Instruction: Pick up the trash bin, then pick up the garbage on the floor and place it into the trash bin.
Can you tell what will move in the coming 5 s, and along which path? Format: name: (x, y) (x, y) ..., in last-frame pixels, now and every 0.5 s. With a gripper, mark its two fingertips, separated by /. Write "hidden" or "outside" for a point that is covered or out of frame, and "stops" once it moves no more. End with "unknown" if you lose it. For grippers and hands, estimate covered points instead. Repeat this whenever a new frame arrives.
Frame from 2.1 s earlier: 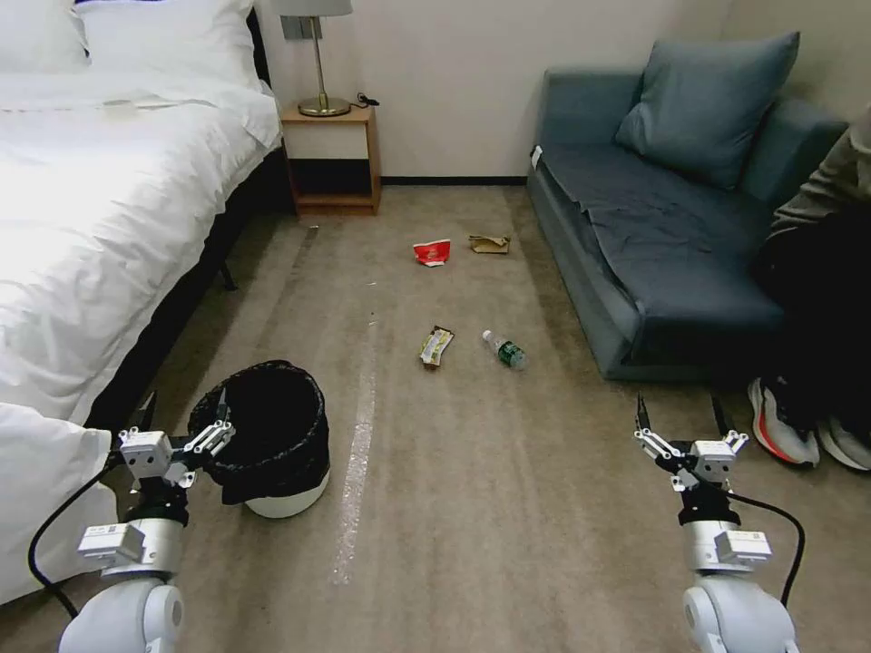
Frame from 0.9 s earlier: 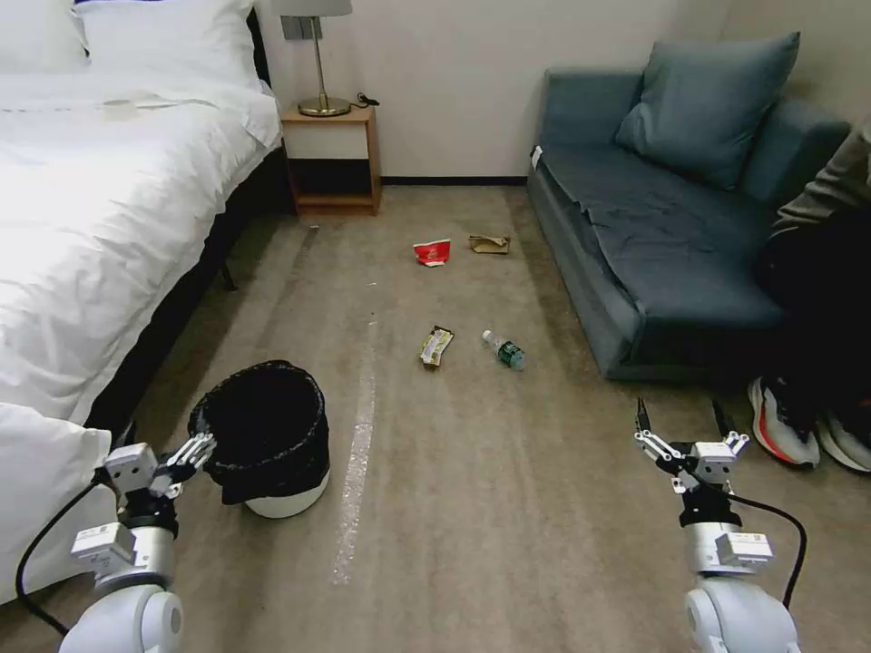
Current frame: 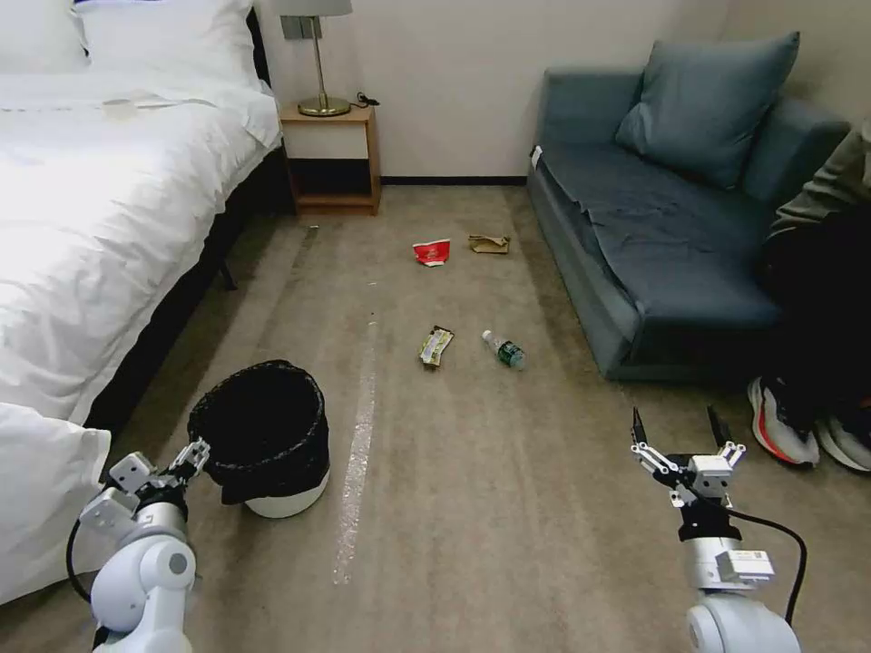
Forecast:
trash bin with black liner: (263, 437) (263, 437) (265, 435) (255, 431) (244, 428) (235, 424) (233, 419) (241, 420) stops
plastic bottle with green label: (506, 351) (506, 351) (506, 351) (506, 351) (506, 351) (506, 351) (506, 351) (506, 351) (510, 380) (520, 433) (535, 488)
yellow snack wrapper: (435, 347) (435, 347) (435, 347) (435, 347) (435, 347) (435, 347) (435, 347) (435, 347) (434, 375) (435, 427) (437, 480)
crumpled brown paper bag: (490, 245) (490, 245) (490, 245) (490, 245) (490, 245) (490, 245) (490, 245) (490, 245) (491, 260) (497, 286) (502, 310)
robot's left gripper: (154, 470)/(201, 432) (169, 455)/(213, 419) (191, 449)/(221, 423) (206, 440)/(213, 434) (207, 436)/(210, 434) (160, 412)/(164, 410) (155, 416)/(160, 414) (166, 415)/(170, 414) stops
robot's right gripper: (709, 411)/(636, 413) (709, 415)/(636, 419) (709, 421)/(636, 425) (698, 416)/(626, 421) (692, 417)/(621, 422) (675, 412)/(609, 411) (666, 410)/(601, 412) (679, 408)/(612, 410) (686, 405)/(618, 407) stops

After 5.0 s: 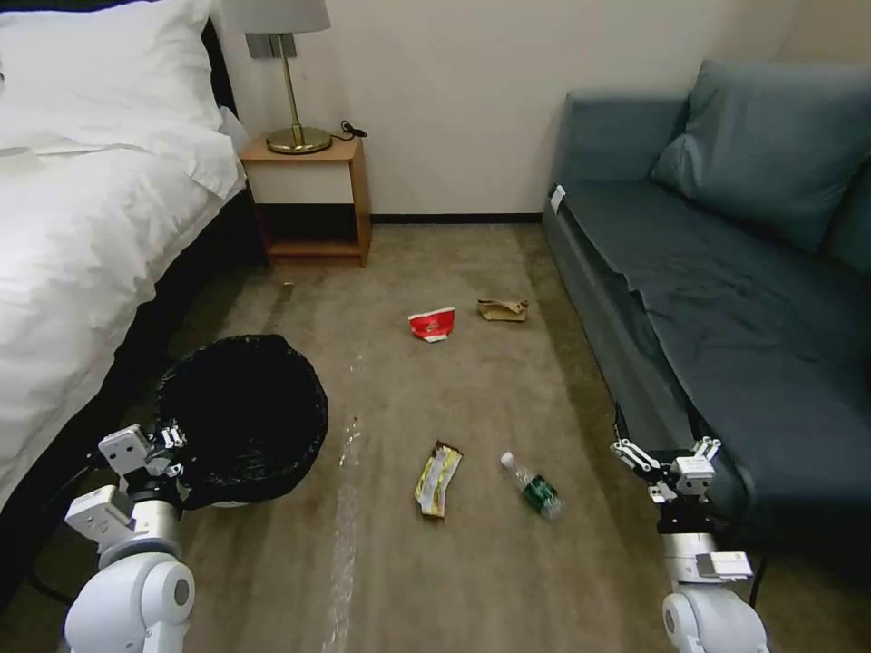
trash bin with black liner: (241, 420) (244, 424) (264, 424) (269, 426) (274, 427) (279, 428) (282, 427) (287, 426) (291, 426) (300, 426) (315, 427)
plastic bottle with green label: (535, 488) (538, 505) (538, 505) (538, 505) (538, 505) (538, 505) (538, 505) (537, 506) (537, 505) (501, 475) (440, 427)
robot's left gripper: (166, 415)/(170, 413) (169, 419)/(173, 418) (195, 415)/(198, 414) (209, 420)/(213, 419) (220, 418)/(224, 417) (213, 418)/(217, 417) (218, 416)/(221, 414) (221, 415)/(225, 414) (224, 415)/(227, 414) (232, 418)/(236, 416) (256, 417)/(260, 416)
robot's right gripper: (687, 405)/(619, 407) (663, 409)/(600, 414) (611, 398)/(563, 412) (599, 434)/(562, 457) (562, 469)/(532, 497) (559, 480)/(529, 507) (553, 497)/(525, 526) (553, 505)/(533, 523) (547, 511)/(540, 518) (551, 445)/(543, 450) (468, 366)/(458, 374)

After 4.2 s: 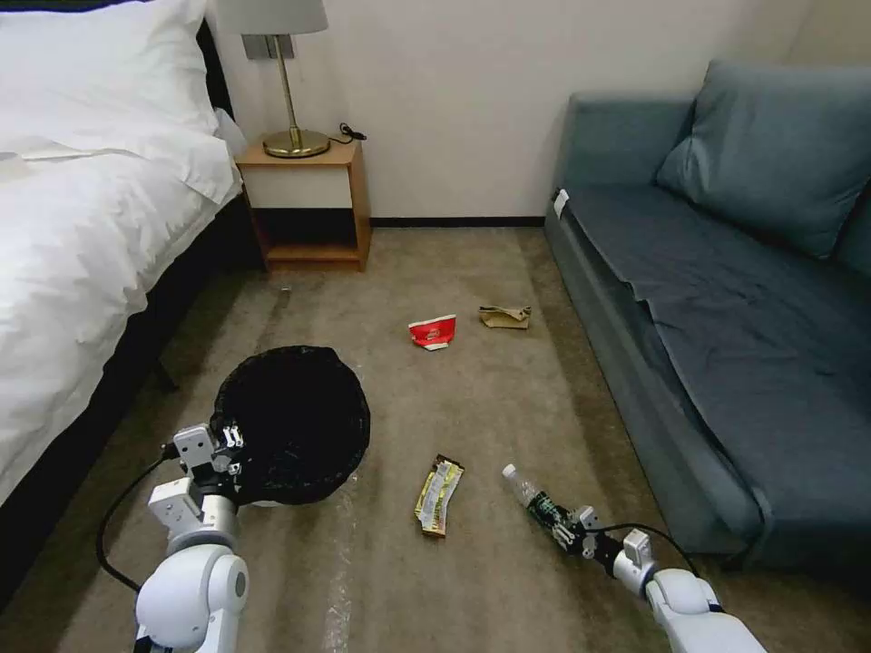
trash bin with black liner: (291, 426) (306, 427) (321, 428) (334, 429) (335, 429) (336, 430) (319, 427) (306, 423) (306, 426) stops
plastic bottle with green label: (538, 503) (476, 456) (415, 408) (364, 377) (356, 411) (348, 445) (325, 457) (310, 454) (309, 456) stops
robot's left gripper: (226, 415)/(229, 413) (244, 418)/(247, 417) (261, 416)/(265, 415) (276, 414)/(279, 414) (280, 414)/(283, 413) (280, 414)/(284, 414) (257, 416)/(260, 414) (240, 409)/(244, 408) (247, 415)/(251, 414) (235, 420)/(238, 419) (238, 420)/(241, 419)
robot's right gripper: (548, 506)/(541, 512) (542, 388)/(532, 393) (420, 361)/(409, 369) (373, 385)/(363, 394) (359, 401)/(344, 414) (368, 397)/(332, 431) (455, 335)/(408, 356) (484, 403)/(443, 410) (449, 459)/(409, 466) (449, 487)/(411, 498) (453, 499)/(415, 511)

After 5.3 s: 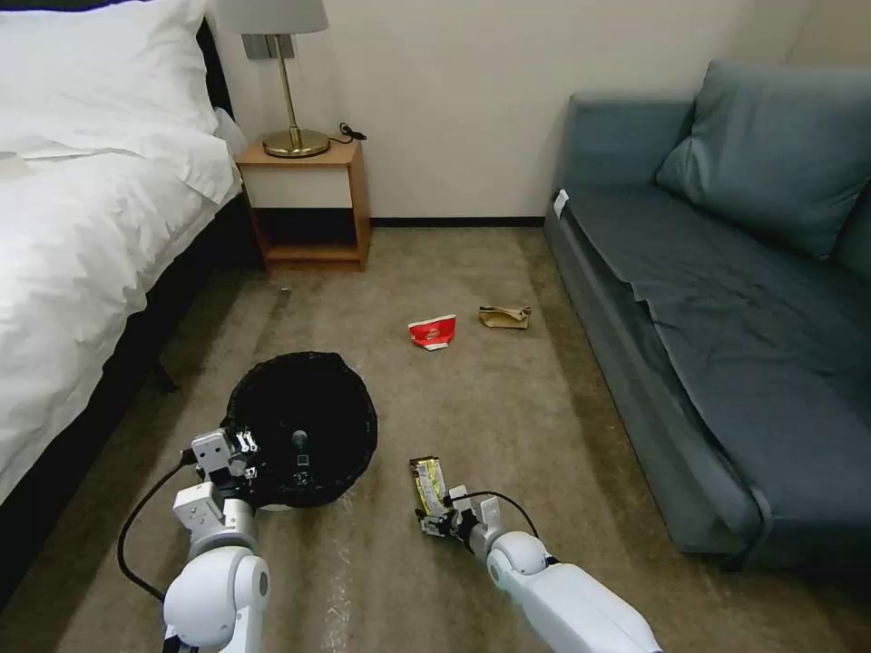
trash bin with black liner: (299, 430) (298, 429) (297, 428) (299, 429) (308, 429) (316, 429) (321, 429) (321, 429) (314, 428) (315, 427) (322, 427)
plastic bottle with green label: (301, 460) (299, 459) (298, 458) (301, 459) (309, 459) (316, 459) (320, 460) (320, 460) (312, 458) (312, 457) (319, 457)
yellow snack wrapper: (431, 495) (434, 495) (437, 495) (442, 433) (404, 348) (338, 359) (334, 382) (325, 404) (306, 424) (299, 436) (304, 437)
robot's left gripper: (236, 420)/(240, 419) (234, 420)/(238, 419) (233, 420)/(236, 418) (233, 422)/(237, 421) (251, 420)/(254, 419) (256, 416)/(260, 415) (264, 417)/(267, 416) (262, 416)/(265, 415) (254, 418)/(257, 417) (256, 416)/(260, 415) (264, 412)/(267, 411)
robot's right gripper: (451, 500)/(417, 513) (442, 502)/(427, 507) (438, 504)/(438, 504) (447, 463)/(447, 463) (406, 325)/(406, 325) (334, 377)/(334, 378) (341, 391)/(321, 405) (352, 387)/(308, 419) (456, 325)/(408, 341) (595, 369)/(543, 370) (591, 373)/(540, 377)

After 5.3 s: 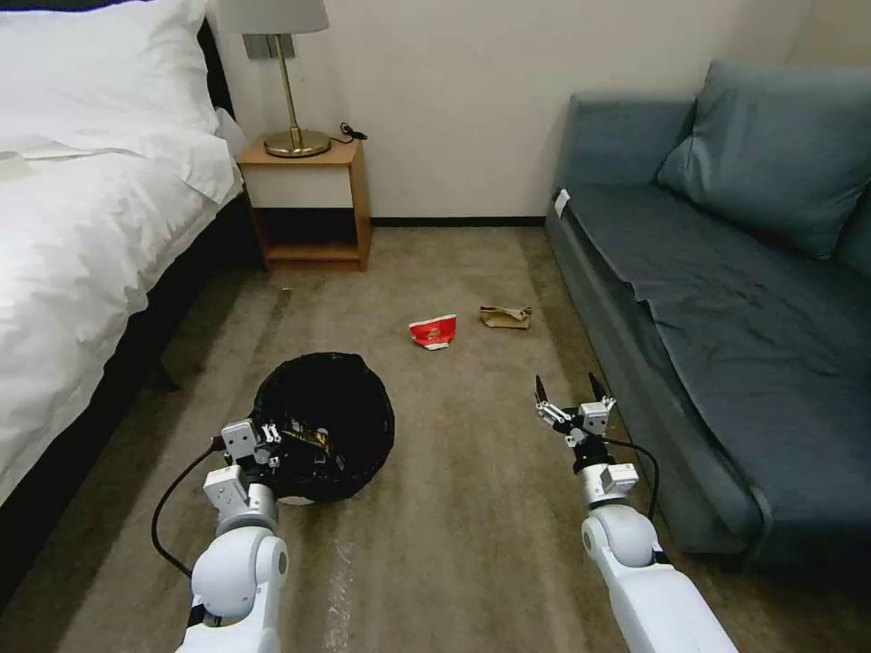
crumpled brown paper bag: (505, 317) (505, 317) (508, 325) (512, 337) (517, 355) (522, 374) (526, 396) (531, 420) (536, 440) (542, 458) (542, 458)
robot's right gripper: (590, 376)/(539, 380) (590, 378)/(539, 383) (590, 381)/(539, 385) (589, 383)/(539, 388) (589, 385)/(539, 390) (587, 384)/(537, 389) (586, 386)/(536, 391) (588, 389)/(539, 394) (587, 392)/(537, 398) (590, 390)/(544, 406) (556, 382)/(524, 412)

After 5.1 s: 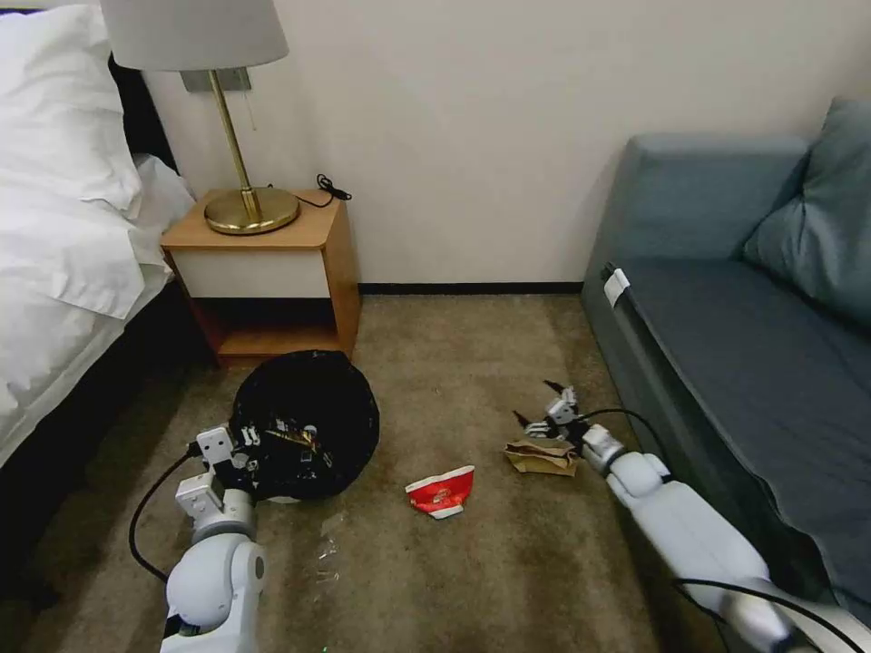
trash bin with black liner: (305, 426) (293, 430) (290, 431) (289, 434) (289, 435) (289, 432) (286, 433) (296, 434) (305, 435) (315, 434) (324, 427)
plastic bottle with green label: (306, 456) (295, 460) (291, 461) (290, 463) (290, 464) (290, 461) (287, 463) (296, 464) (304, 465) (313, 464) (321, 457)
yellow snack wrapper: (288, 435) (279, 439) (275, 442) (273, 444) (273, 445) (274, 442) (271, 444) (280, 445) (288, 446) (297, 446) (305, 439)
crumpled brown paper bag: (542, 458) (542, 458) (542, 458) (541, 458) (540, 459) (540, 463) (524, 454) (458, 410) (391, 367) (332, 341) (310, 378)
robot's left gripper: (241, 416)/(245, 415) (231, 420)/(234, 419) (228, 422)/(231, 420) (230, 423)/(234, 422) (225, 425)/(229, 424) (226, 422)/(229, 421) (223, 424)/(226, 423) (228, 426)/(232, 425) (243, 424)/(246, 422) (253, 423)/(257, 422) (268, 417)/(271, 415)
robot's right gripper: (543, 385)/(513, 415) (564, 397)/(541, 432) (560, 420)/(543, 460) (555, 435)/(541, 474) (545, 440)/(528, 476) (553, 455)/(538, 479) (545, 466)/(542, 471) (537, 451)/(537, 451) (429, 374)/(429, 374) (330, 356)/(330, 356) (312, 402)/(312, 402)

